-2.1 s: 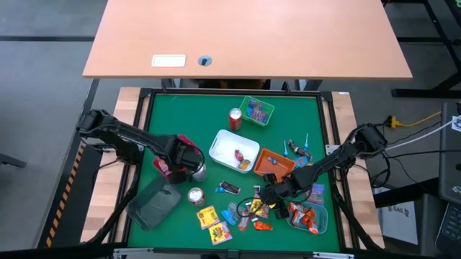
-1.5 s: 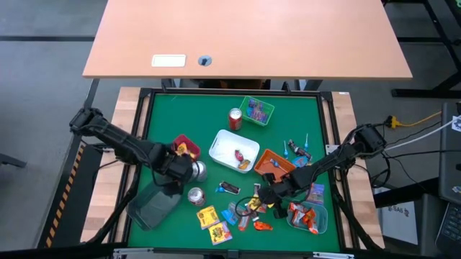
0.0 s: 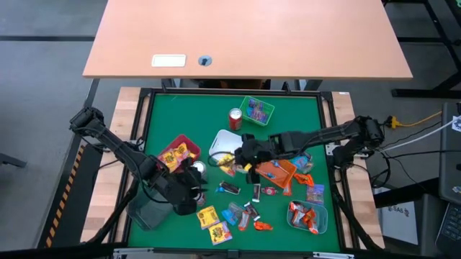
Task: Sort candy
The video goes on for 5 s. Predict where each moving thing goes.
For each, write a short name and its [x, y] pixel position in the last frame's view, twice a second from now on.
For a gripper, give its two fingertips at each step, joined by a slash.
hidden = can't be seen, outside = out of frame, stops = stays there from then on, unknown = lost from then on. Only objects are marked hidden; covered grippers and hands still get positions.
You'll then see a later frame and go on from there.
yellow candy packet: [228, 165] [229, 170] [229, 170] [228, 168] [225, 167] [192, 155] [181, 151] stops
robot's left gripper: [208, 184]/[209, 190] [224, 178]/[223, 184] [228, 172]/[227, 177] [228, 169]/[227, 172] [225, 169]/[225, 170] [191, 156]/[191, 156] [174, 151]/[175, 153] [182, 154]/[186, 159] [220, 188]/[219, 196] [216, 229]/[214, 236] [211, 232]/[209, 239]
robot's right gripper: [236, 164]/[236, 164] [237, 170]/[237, 170] [237, 171]/[237, 171] [234, 171]/[234, 171] [234, 173]/[233, 169] [248, 165]/[247, 158] [258, 165]/[257, 159] [269, 160]/[269, 153] [274, 160]/[274, 152] stops

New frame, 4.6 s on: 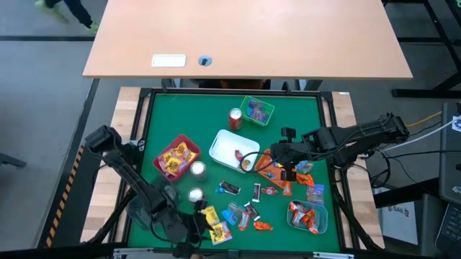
yellow candy packet: [208, 217] [208, 217] [208, 217] [208, 217] [209, 217] [208, 217] [208, 210] [194, 174] [184, 153] stops
red soda can: [196, 196] [195, 193] [196, 189] [197, 185] stops
robot's left gripper: [214, 232]/[212, 240] [209, 230]/[207, 237] [207, 224]/[205, 231] [208, 217]/[207, 224] [207, 219]/[206, 225] [206, 223]/[205, 223] [207, 223]/[207, 223] [196, 176]/[196, 176] [178, 151]/[178, 151] stops
robot's right gripper: [274, 160]/[274, 153] [274, 160]/[274, 153] [274, 160]/[274, 153] [274, 160]/[275, 153] [275, 161]/[276, 154] [283, 176]/[282, 168] [283, 197]/[282, 189] [279, 213]/[277, 204] [273, 225]/[272, 217] [270, 225]/[270, 218] [268, 227]/[269, 220]

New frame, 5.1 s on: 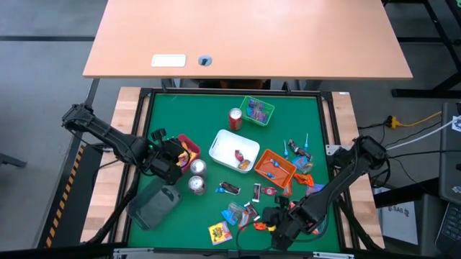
robot's left gripper: [179, 149]/[181, 153] [179, 149]/[181, 153] [181, 150]/[183, 154] [183, 151]/[185, 155] [186, 152]/[188, 156] [204, 161]/[205, 165] [217, 191]/[217, 196] [223, 217]/[223, 224] [215, 226]/[214, 235] [214, 226]/[213, 233] [214, 229]/[214, 229]
robot's right gripper: [268, 229]/[269, 222] [268, 231]/[269, 224] [270, 229]/[270, 228] [283, 220]/[283, 219] [301, 214]/[301, 214] [318, 218]/[318, 217] [319, 220]/[318, 213] [322, 220]/[320, 212] [313, 214]/[310, 206] [304, 207]/[301, 200] [303, 198]/[300, 191]

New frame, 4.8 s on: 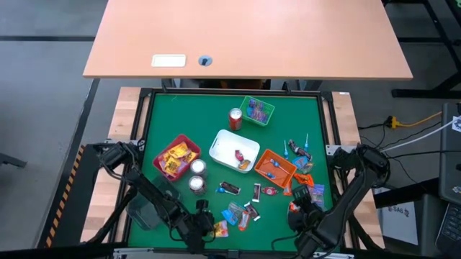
yellow candy packet: [218, 229] [221, 223] [224, 217] [209, 176] [198, 162] [187, 155] [183, 152] stops
robot's left gripper: [214, 227]/[214, 230] [214, 230]/[214, 230] [220, 217]/[220, 217] [207, 176]/[207, 176] [178, 159]/[178, 159] [173, 158]/[173, 159] [173, 159]/[176, 162] stops
robot's right gripper: [303, 205]/[299, 198] [302, 196]/[300, 188] [296, 180]/[295, 172] [290, 180]/[288, 172] [296, 170]/[294, 162] [304, 168]/[302, 160] [304, 168]/[303, 160] [304, 170]/[304, 163] [301, 169]/[302, 162] [300, 170]/[302, 164] [301, 167]/[301, 166]

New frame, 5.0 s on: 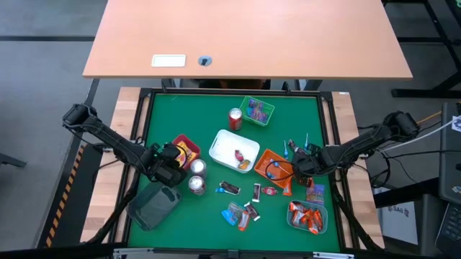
blue and clear candy bag: hidden hidden hidden [275, 122] [266, 112] [257, 103] [255, 109] stops
robot's right gripper: [301, 167]/[301, 166] [306, 164]/[306, 163] [292, 143]/[292, 143] [269, 116]/[269, 116] [263, 99]/[263, 99] [261, 102]/[261, 101] [268, 103]/[271, 97] [285, 113]/[288, 108] [287, 130]/[291, 125] [284, 138]/[287, 135] [282, 144]/[286, 141]

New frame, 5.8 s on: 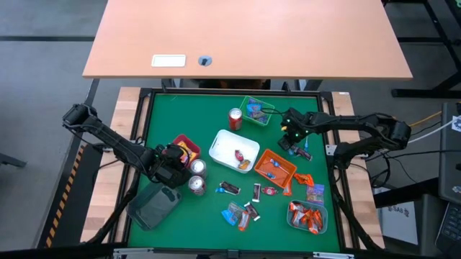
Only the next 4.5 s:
blue lollipop: [289, 148] [291, 147] [290, 147] [282, 158] [276, 167] [273, 171] stops
blue lollipop: [306, 143] [314, 141] [316, 140] hidden hidden hidden hidden [312, 140] stops
robot's left gripper: [182, 161]/[186, 164] [182, 161]/[186, 164] [182, 161]/[186, 164] [182, 161]/[186, 164] [184, 160]/[187, 163] [198, 158]/[200, 162] [211, 159]/[213, 164] [225, 164]/[225, 170] stops
robot's right gripper: [283, 144]/[285, 143] [284, 142]/[284, 141] [279, 135]/[279, 135] [272, 153]/[272, 153] [273, 165]/[273, 165] [272, 166]/[273, 161] [272, 166]/[273, 161] [269, 177]/[268, 172] [277, 205]/[274, 199] [275, 213]/[270, 202]

